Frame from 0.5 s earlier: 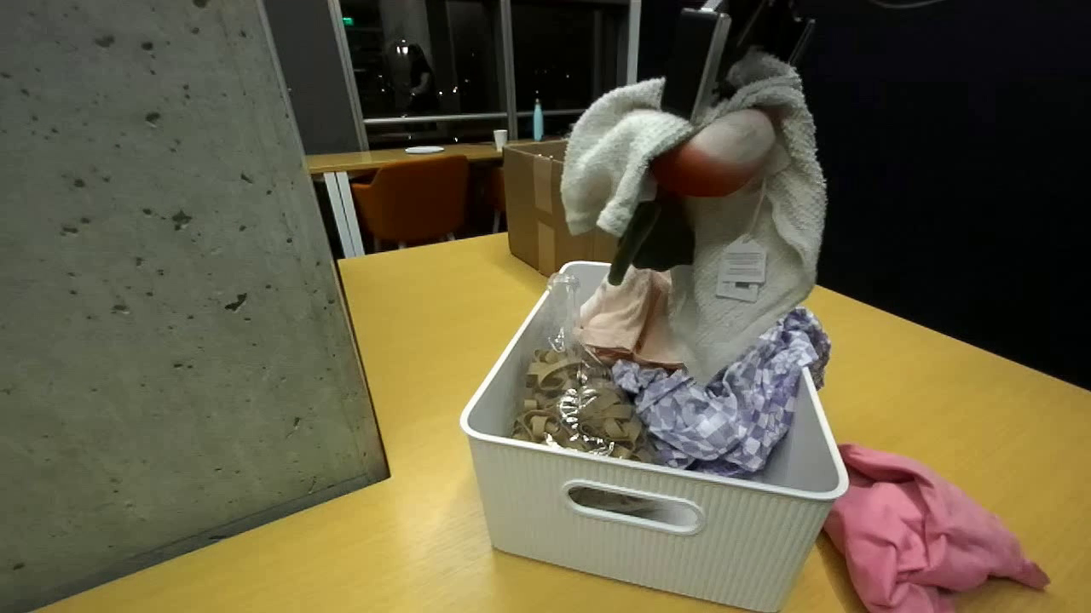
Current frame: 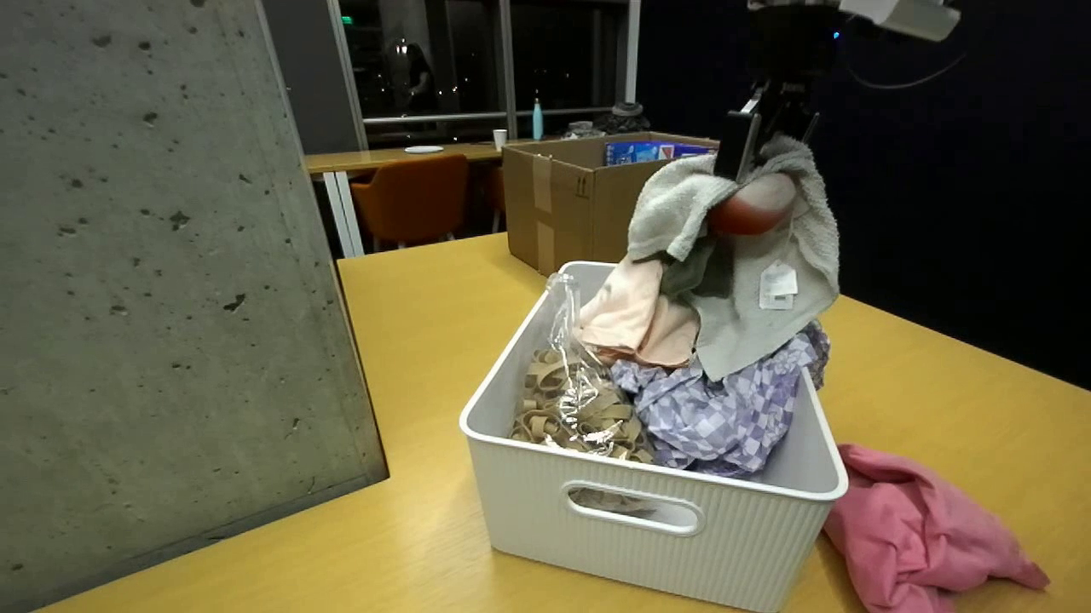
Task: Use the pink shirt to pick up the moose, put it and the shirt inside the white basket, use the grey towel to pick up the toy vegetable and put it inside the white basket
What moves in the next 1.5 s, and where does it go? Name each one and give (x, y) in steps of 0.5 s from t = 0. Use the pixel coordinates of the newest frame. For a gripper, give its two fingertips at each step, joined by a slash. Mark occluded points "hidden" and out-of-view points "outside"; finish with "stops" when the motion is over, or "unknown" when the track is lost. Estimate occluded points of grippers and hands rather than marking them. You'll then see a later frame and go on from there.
grey towel: (745, 252) (724, 286) (716, 293) (710, 299)
red and white toy radish: (733, 225) (712, 276) (700, 298) (689, 317)
gripper: (755, 203)/(755, 203) (727, 256)/(727, 256) (714, 300)/(708, 303) (725, 247)/(683, 263)

